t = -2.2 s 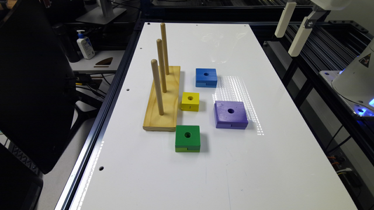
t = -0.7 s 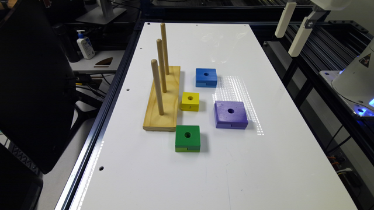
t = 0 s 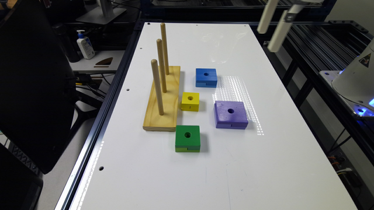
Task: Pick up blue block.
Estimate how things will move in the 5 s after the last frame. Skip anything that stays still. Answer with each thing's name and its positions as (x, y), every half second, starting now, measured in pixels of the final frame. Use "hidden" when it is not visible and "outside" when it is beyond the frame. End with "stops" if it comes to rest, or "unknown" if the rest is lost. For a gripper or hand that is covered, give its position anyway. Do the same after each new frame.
gripper: (257, 32) (227, 32) (221, 25) (210, 25) (201, 26) (201, 29) (199, 41) (198, 47) (200, 49) (206, 55) (206, 51)

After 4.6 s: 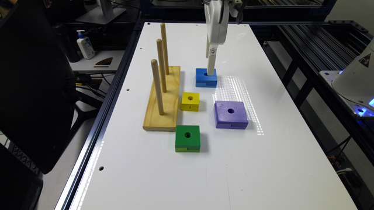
gripper: (206, 54) (206, 51) (204, 61) (203, 60) (203, 66) (203, 67) (202, 72) (200, 72) stops

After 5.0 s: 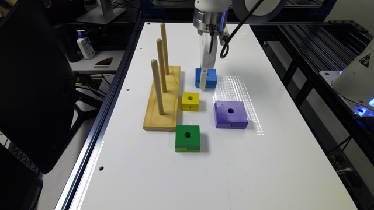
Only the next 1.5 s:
blue block: (206, 78) (211, 62) (214, 48) (216, 35)
gripper: (199, 71) (204, 55) (206, 41) (210, 25)

